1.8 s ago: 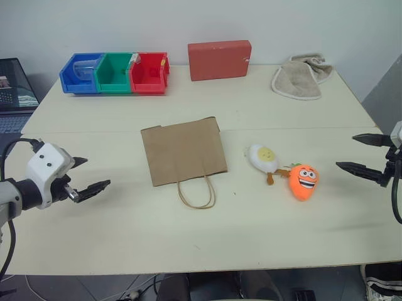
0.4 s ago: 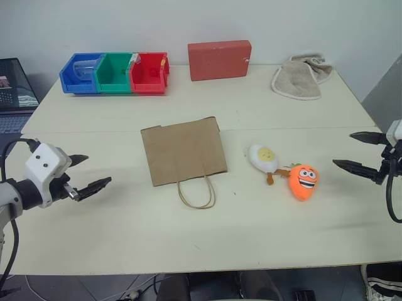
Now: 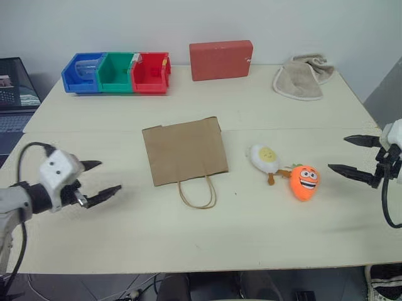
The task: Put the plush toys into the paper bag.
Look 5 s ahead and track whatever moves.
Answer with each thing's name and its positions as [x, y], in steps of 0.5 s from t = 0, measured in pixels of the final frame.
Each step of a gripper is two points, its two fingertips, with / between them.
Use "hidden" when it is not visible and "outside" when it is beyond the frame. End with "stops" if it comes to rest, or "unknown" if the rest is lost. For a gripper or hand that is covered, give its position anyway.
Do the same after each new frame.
brown paper bag: [186, 152] [189, 152] [189, 152] [190, 152] [198, 147] [201, 144] [197, 140] [191, 133] [194, 136] stops
left gripper: [102, 162]/[122, 186] [189, 180]/[192, 213] [194, 186]/[194, 203] [199, 194]/[200, 197] [208, 166]/[210, 169] [210, 141]/[212, 144] [201, 110]/[202, 112] [192, 90]/[193, 93] [199, 127]/[200, 130] [203, 131]/[203, 133] [201, 129]/[202, 132]
right gripper: [343, 139]/[327, 165] [300, 162]/[294, 198] [291, 173]/[286, 210] [286, 174]/[280, 212] [241, 169]/[237, 184] [212, 165]/[211, 167] [204, 161]/[203, 164] [204, 156]/[202, 159] [212, 150]/[211, 154] [252, 153]/[246, 164] [261, 160]/[257, 168]

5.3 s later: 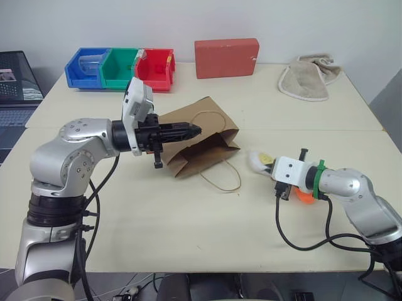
fried egg plush toy: [264, 164] [209, 157] [189, 149] [190, 152] stops
orange carrot plush toy: [308, 185] [308, 185] [310, 185] [310, 186] [310, 182] [310, 178] [299, 172] [248, 153] [212, 141] [203, 142] [203, 144]
left gripper: [200, 129]/[202, 131] [204, 127]/[205, 130] [206, 126]/[206, 128] [206, 124]/[207, 127] [206, 126]/[206, 129] [206, 128]/[206, 131] [205, 128]/[206, 130] [205, 121]/[206, 124] [205, 117]/[205, 119] [204, 115]/[205, 117] [204, 113]/[205, 115]
right gripper: [266, 164]/[263, 170] [215, 154]/[212, 160] [190, 143]/[186, 152] [212, 139]/[201, 169] [252, 153]/[245, 175] [293, 167]/[289, 180] [307, 171]/[304, 179] [257, 153]/[254, 160] [220, 138]/[216, 148] [225, 137]/[217, 162] [250, 149]/[239, 178]

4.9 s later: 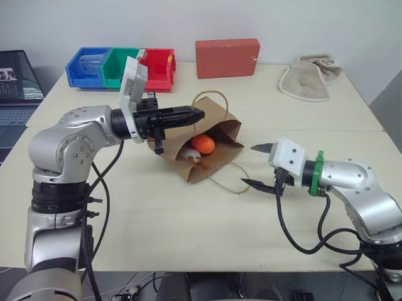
brown paper bag: [196, 139] [196, 139] [196, 139] [213, 130] [220, 135] [221, 135] [224, 135] [228, 134] [232, 134] [239, 139] [245, 144]
fried egg plush toy: [190, 155] [190, 155] [190, 155] [201, 146] hidden hidden hidden hidden hidden hidden hidden
orange carrot plush toy: [203, 144] [202, 144] [202, 144] [215, 135] [216, 129] hidden hidden hidden hidden hidden hidden
left gripper: [204, 113]/[205, 115] [203, 113]/[203, 115] [202, 110]/[202, 113] [200, 69]/[201, 72] [200, 83]/[202, 86] [185, 101]/[192, 113] [180, 126]/[190, 143] [189, 127]/[202, 144] [197, 129]/[213, 145] [207, 135]/[220, 148] [212, 140]/[219, 147]
right gripper: [250, 148]/[241, 179] [248, 154]/[234, 176] [237, 171]/[235, 173] [253, 130]/[252, 132] [249, 108]/[249, 111] [259, 111]/[256, 127] [273, 127]/[264, 159] [268, 134]/[259, 166] [263, 140]/[254, 174] [268, 143]/[259, 179] [277, 146]/[266, 183]

